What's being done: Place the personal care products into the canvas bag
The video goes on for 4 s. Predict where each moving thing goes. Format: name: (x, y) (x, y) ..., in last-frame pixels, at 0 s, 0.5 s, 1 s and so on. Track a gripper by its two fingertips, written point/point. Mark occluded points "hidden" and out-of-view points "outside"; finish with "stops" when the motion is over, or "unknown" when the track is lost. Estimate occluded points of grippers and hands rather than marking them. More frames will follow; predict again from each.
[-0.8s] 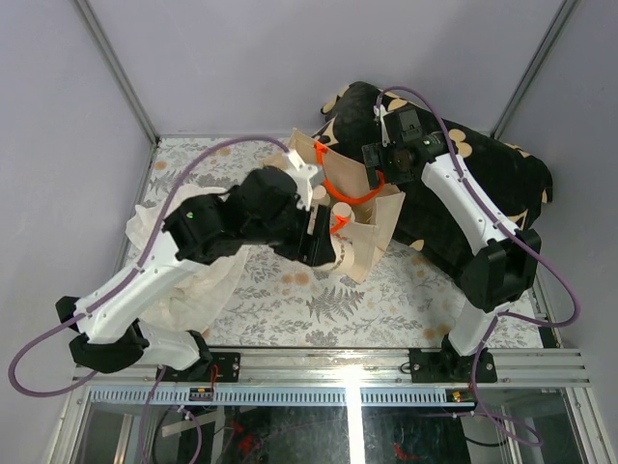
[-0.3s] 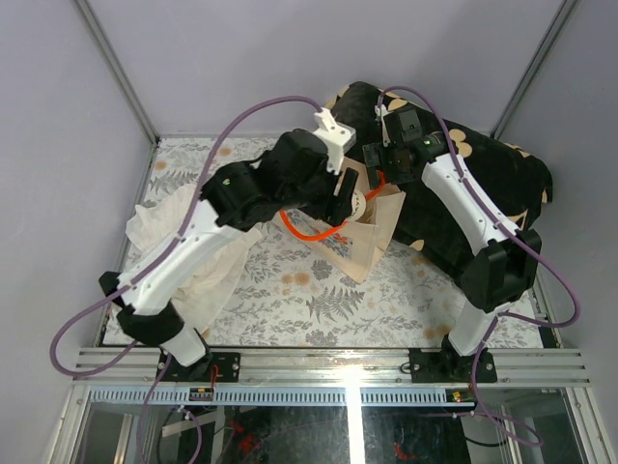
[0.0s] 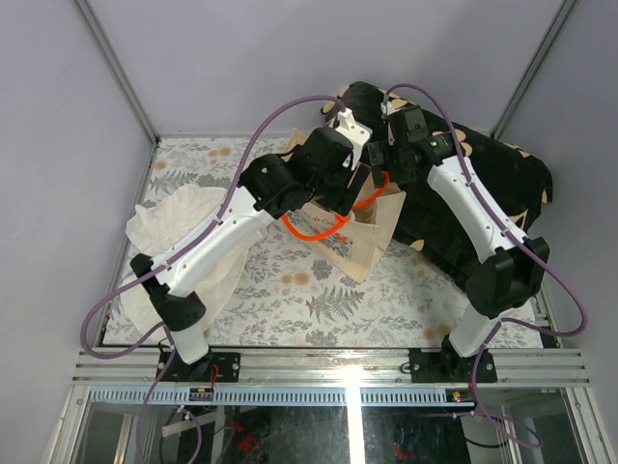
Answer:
beige bottle: hidden (366, 205) hidden hidden hidden hidden (373, 228) stops
robot's left gripper: (325, 183)/(349, 197) (344, 190)/(365, 204) (358, 210)/(376, 223) (364, 217)/(381, 230) (364, 222)/(381, 235) (364, 221)/(381, 234) (368, 205)/(394, 223) (260, 113)/(299, 113) (221, 140)/(258, 132)
robot's right gripper: (380, 183)/(415, 176) (398, 175)/(436, 169) (406, 171)/(445, 166) (413, 168)/(453, 165) (426, 143)/(469, 145) (424, 145)/(467, 146) (417, 148)/(459, 147) (410, 148)/(451, 146) (408, 155)/(448, 151)

